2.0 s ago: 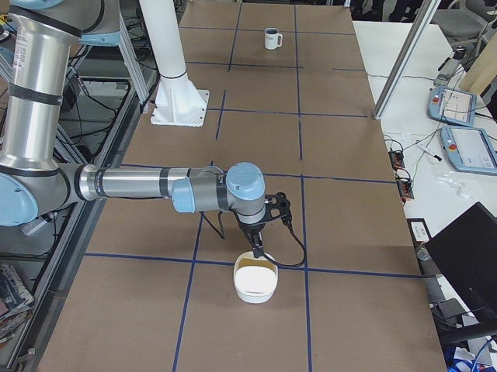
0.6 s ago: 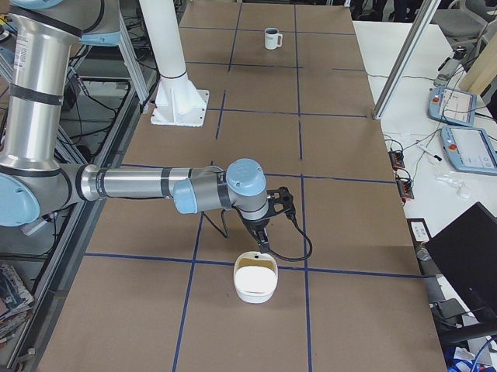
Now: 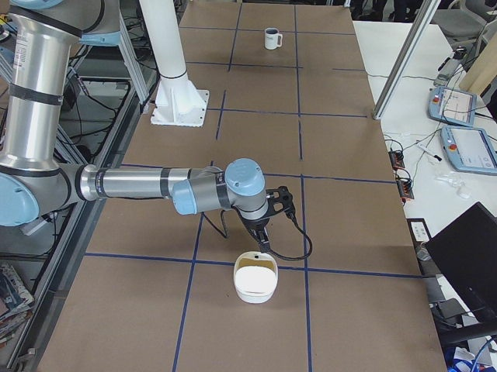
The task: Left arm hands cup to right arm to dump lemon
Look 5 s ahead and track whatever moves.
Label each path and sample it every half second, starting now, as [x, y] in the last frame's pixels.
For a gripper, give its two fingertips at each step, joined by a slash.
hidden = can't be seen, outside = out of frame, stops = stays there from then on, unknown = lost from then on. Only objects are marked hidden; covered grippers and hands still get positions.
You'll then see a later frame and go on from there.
white mug: [273, 39] [273, 39] [273, 39] [273, 39] [274, 38] [277, 35] [282, 33] [286, 32] [286, 42] [285, 53] [284, 63]
robot's left gripper: outside/[276, 3] [274, 13]/[272, 19] [273, 24]/[272, 30] [274, 29]/[273, 34] [274, 32]/[273, 34] [277, 29]/[277, 29] [282, 21]/[283, 21] [284, 25]/[284, 25] [278, 43]/[279, 43] [277, 51]/[277, 52] [279, 56]/[280, 57]
robot's right gripper: [258, 221]/[265, 247] [257, 222]/[265, 247] [257, 222]/[265, 247] [257, 222]/[265, 247] [257, 222]/[266, 247] [261, 215]/[270, 240] [273, 187]/[289, 207] [285, 148]/[307, 159] [287, 107]/[307, 115] [274, 76]/[291, 82] [262, 68]/[277, 74]

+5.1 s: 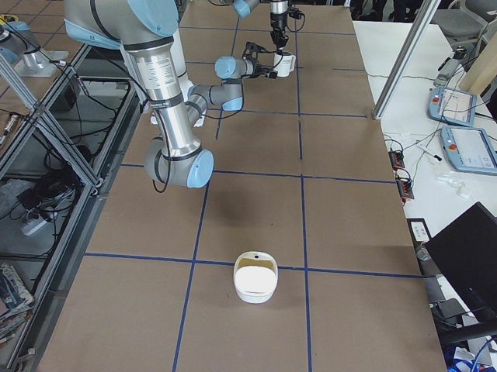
white mug: [284, 64] [281, 66] [278, 67] [277, 67] [276, 67] [273, 67] [272, 66] [270, 64] [269, 63] [285, 75] [304, 89]
robot's left gripper: [279, 57]/[279, 57] [275, 60]/[275, 60] [272, 61]/[272, 61] [271, 61]/[271, 61] [270, 60]/[270, 61] [267, 60]/[268, 60] [265, 58]/[265, 58] [258, 52]/[261, 54] [257, 44]/[261, 47] [263, 42]/[263, 49] [267, 38]/[266, 47]
robot's right gripper: [262, 68]/[277, 74] [262, 68]/[275, 75] [262, 69]/[275, 75] [262, 69]/[276, 75] [262, 69]/[276, 75] [262, 69]/[276, 75] [262, 69]/[276, 75] [264, 67]/[276, 73] [263, 69]/[275, 74] [271, 73]/[282, 81] [296, 89]/[304, 100]

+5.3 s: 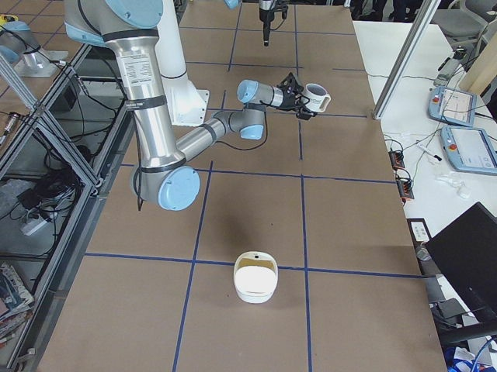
white mug: [316, 98] [303, 127] [289, 156] [270, 193] [252, 226] [251, 231] [254, 228] [256, 225] [257, 225] [255, 228] [245, 243]
robot's right gripper: [308, 101]/[316, 114] [309, 121]/[315, 137] [288, 146]/[294, 165] [269, 188]/[274, 210] [248, 215]/[252, 239] [252, 212]/[252, 232] [254, 210]/[252, 225] [261, 209]/[258, 215] [264, 209]/[260, 210] [261, 215]/[258, 211] [248, 237]/[246, 229]

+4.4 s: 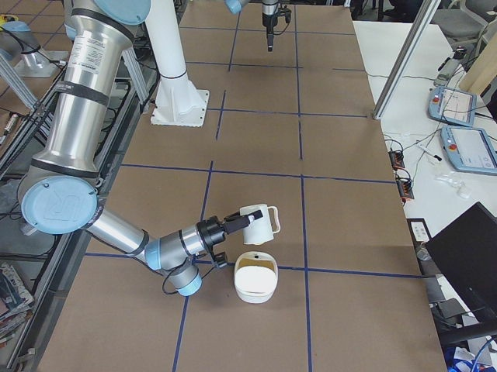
white mug: [258, 224] [248, 239] [242, 249] [244, 247] [251, 239] [254, 233] [263, 217] [283, 186] [303, 155] [314, 126] [305, 103]
robot's right gripper: [263, 213]/[260, 209] [252, 231]/[250, 225] [246, 240]/[244, 231] [250, 235]/[248, 228] [258, 218]/[258, 221] [258, 210]/[259, 222] [279, 188]/[278, 209] [294, 166]/[296, 194] [303, 154]/[313, 175] [312, 129]/[323, 143] [300, 100]/[309, 108]

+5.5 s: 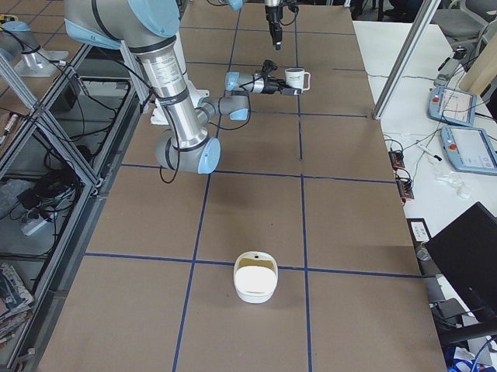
white mug: [296, 81] [289, 78] [282, 74] [278, 73] [277, 74] [277, 75] [279, 76] [290, 74] [294, 59] [297, 44] [298, 30]
robot's left gripper: [275, 48]/[278, 52] [276, 49]/[279, 52] [278, 55]/[282, 58] [275, 60]/[278, 63] [274, 62]/[276, 65] [275, 68]/[275, 69] [278, 69]/[278, 69] [287, 66]/[287, 67] [305, 52]/[305, 53] [306, 32]/[307, 33] [294, 20]/[294, 21]
robot's right gripper: [295, 86]/[302, 92] [283, 79]/[290, 85] [278, 77]/[285, 83] [277, 77]/[284, 83] [276, 76]/[283, 83] [276, 74]/[283, 81] [275, 75]/[283, 82] [275, 75]/[283, 82] [275, 73]/[283, 81] [284, 72]/[291, 79] [308, 85]/[317, 93]

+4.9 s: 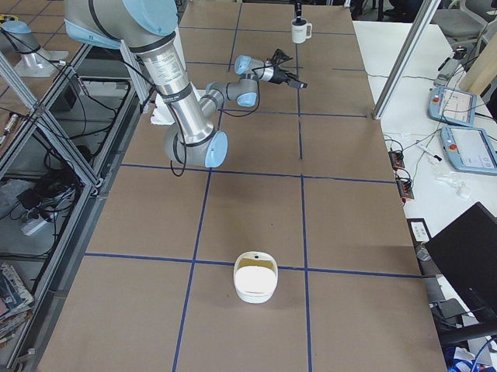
white mug: [300, 31] [288, 26] [283, 30] [280, 35] [276, 40] stops
robot's left gripper: [296, 22]/[296, 22] [284, 19]/[284, 19] [280, 22]/[280, 22] [277, 32]/[277, 32] [275, 33]/[275, 34] [278, 20]/[276, 27] outside/[272, 3] outside/[268, 0] outside/[264, 1] stops
robot's right gripper: [304, 82]/[312, 90] [321, 99]/[330, 109] [325, 105]/[332, 119] [321, 115]/[330, 131] [318, 125]/[327, 142] [316, 141]/[327, 158] [311, 166]/[322, 186] [285, 209]/[290, 232] [261, 230]/[265, 255] [252, 231]/[256, 257] [249, 233]/[253, 258]

